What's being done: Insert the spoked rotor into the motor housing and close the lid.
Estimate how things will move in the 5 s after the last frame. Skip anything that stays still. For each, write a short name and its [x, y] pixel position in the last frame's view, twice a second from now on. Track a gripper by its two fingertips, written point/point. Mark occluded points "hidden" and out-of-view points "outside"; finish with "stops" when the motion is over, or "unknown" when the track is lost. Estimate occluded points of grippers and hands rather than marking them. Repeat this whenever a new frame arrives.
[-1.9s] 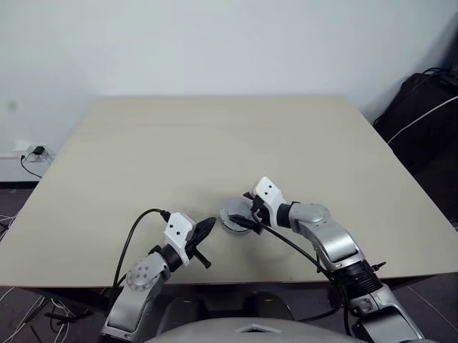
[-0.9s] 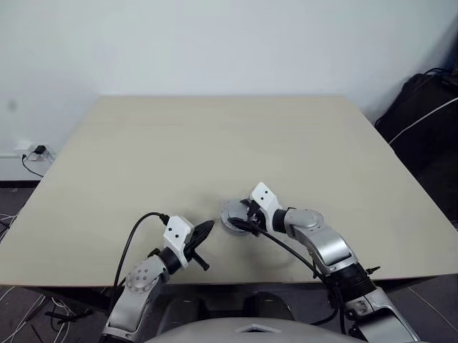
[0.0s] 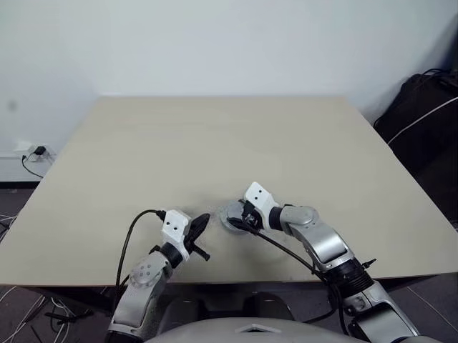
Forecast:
left gripper: [210, 214]/[200, 226] [218, 202]/[209, 214] [221, 203]/[213, 216] [226, 207]/[218, 218] [230, 208]/[222, 220] [233, 209]/[224, 221] [233, 209]/[224, 221] [233, 209]/[224, 221] [230, 208]/[222, 220] [223, 206]/[216, 218] [210, 204]/[205, 218]
right gripper: [227, 219]/[239, 200] [227, 219]/[239, 200] [227, 219]/[239, 200] [227, 219]/[239, 200] [234, 223]/[248, 201] [249, 223]/[262, 207] [247, 215]/[256, 217] [245, 209]/[251, 222] [241, 213]/[245, 227] [239, 220]/[243, 231] [240, 218]/[244, 228]

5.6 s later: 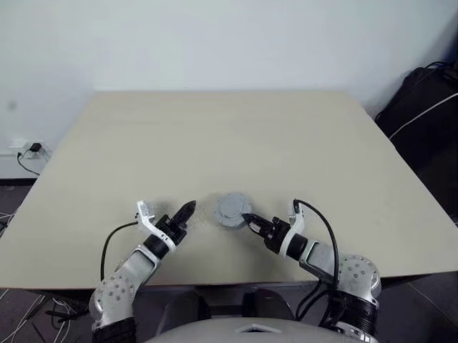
gray round motor housing with lid: [233, 211] [223, 201] [209, 203] [208, 204] [201, 200] [198, 188] [205, 181] [205, 183] [197, 191] [201, 189] [201, 189]
left gripper: [195, 201]/[191, 217] [209, 197]/[205, 217] [218, 194]/[213, 219] [215, 194]/[211, 218] [208, 190]/[205, 210] [205, 180]/[203, 197] [213, 172]/[210, 188] [216, 170]/[212, 188] [200, 194]/[191, 207] [177, 208]/[148, 207] [177, 206]/[148, 206]
right gripper: [242, 215]/[246, 225] [231, 206]/[237, 217] [221, 207]/[228, 218] [221, 207]/[228, 218] [227, 211]/[245, 205] [238, 216]/[262, 202] [242, 212]/[268, 199] [244, 212]/[270, 199] [243, 217]/[269, 204] [253, 212]/[280, 205] [279, 206]/[309, 206]

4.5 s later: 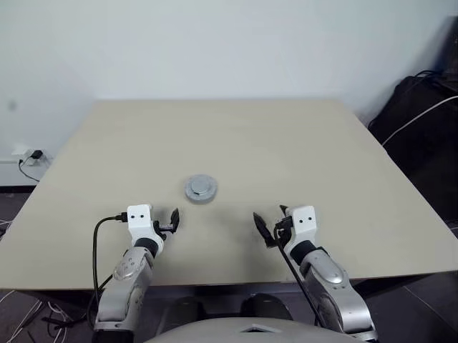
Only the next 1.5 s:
right gripper: [253, 212]/[280, 205] [279, 206]/[309, 206] [280, 209]/[310, 210] [278, 211]/[308, 212]

